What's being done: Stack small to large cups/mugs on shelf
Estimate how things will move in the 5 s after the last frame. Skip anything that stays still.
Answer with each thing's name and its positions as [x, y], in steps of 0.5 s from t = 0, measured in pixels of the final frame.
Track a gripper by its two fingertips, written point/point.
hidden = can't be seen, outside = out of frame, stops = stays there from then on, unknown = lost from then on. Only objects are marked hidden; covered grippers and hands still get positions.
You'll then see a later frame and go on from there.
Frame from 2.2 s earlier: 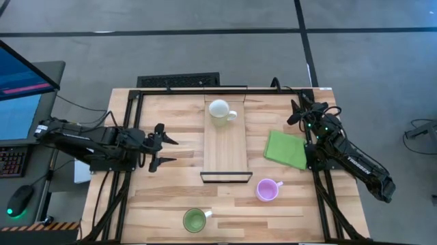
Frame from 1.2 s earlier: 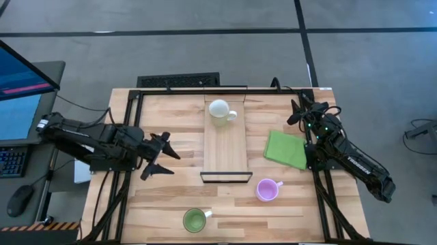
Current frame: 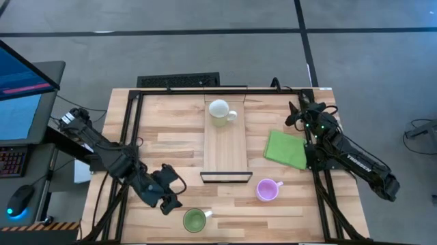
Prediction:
robot's left gripper: [176, 194]/[182, 204] [182, 211]/[191, 219] [179, 210]/[189, 216] [180, 212]/[190, 219] [179, 209]/[190, 216] [181, 212]/[191, 219] [180, 214]/[190, 222] [183, 214]/[192, 223] [182, 214]/[192, 223] [183, 213]/[193, 221] [183, 214]/[190, 219]

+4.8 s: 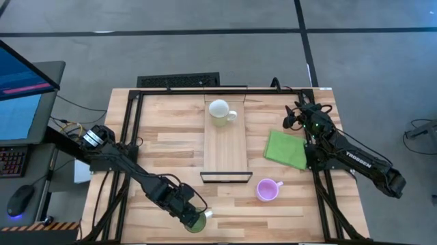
green and white mug: [196, 220] [196, 220] [196, 218] [194, 216] [191, 211] [188, 196] [188, 171] [197, 143] [208, 137] [212, 137] [216, 138]
robot's left gripper: [182, 213]/[191, 221] [185, 214]/[189, 218] [187, 212]/[189, 213] [190, 209]/[190, 209] [185, 208]/[185, 208] [179, 192]/[179, 192] [180, 161]/[180, 161] [188, 135]/[188, 135] [199, 128]/[199, 128] [207, 125]/[207, 125] [212, 130]/[212, 130]

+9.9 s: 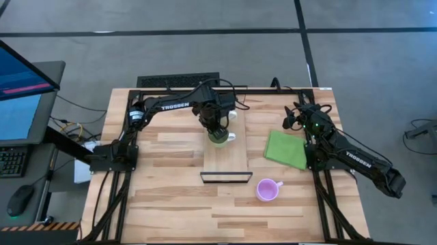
robot's left gripper: [210, 129]/[213, 132] [211, 129]/[213, 132] [211, 129]/[213, 132] [221, 115]/[223, 119] [216, 103]/[218, 108] [215, 117]/[215, 124] [192, 125]/[192, 131] [174, 120]/[176, 125] [173, 123]/[175, 128] [172, 125]/[174, 129] [166, 124]/[168, 129]
robot's right gripper: [284, 107]/[294, 103] [284, 108]/[293, 104] [283, 109]/[292, 105] [283, 109]/[292, 105] [282, 110]/[291, 106] [280, 111]/[288, 106] [279, 111]/[286, 106] [277, 107]/[282, 100] [275, 110]/[280, 103] [275, 111]/[279, 104] [273, 119]/[275, 110]

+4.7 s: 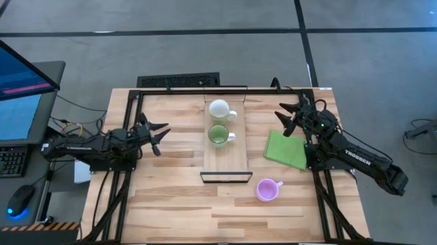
robot's right gripper: [275, 111]/[280, 103] [273, 121]/[275, 111] [276, 130]/[275, 118] [277, 145]/[275, 134] [271, 169]/[269, 158] [266, 180]/[266, 168] [266, 185]/[267, 174] [268, 186]/[269, 174] [270, 184]/[272, 173] [273, 187]/[277, 176] [273, 187]/[277, 177]

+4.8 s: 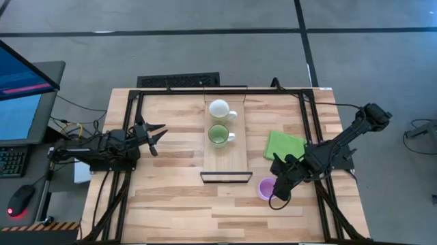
purple cup: [269, 189] [269, 189] [269, 189] [269, 189] [269, 189] [269, 189] [269, 191] [269, 192] [268, 189] [271, 174] [262, 158]
robot's right gripper: [273, 187]/[277, 177] [273, 187]/[277, 177] [273, 187]/[277, 177] [271, 189]/[274, 178] [270, 188]/[274, 178] [271, 186]/[273, 180] [271, 184]/[272, 181] [272, 183]/[272, 183] [270, 180]/[270, 180] [274, 165]/[274, 165] [268, 150]/[268, 149]

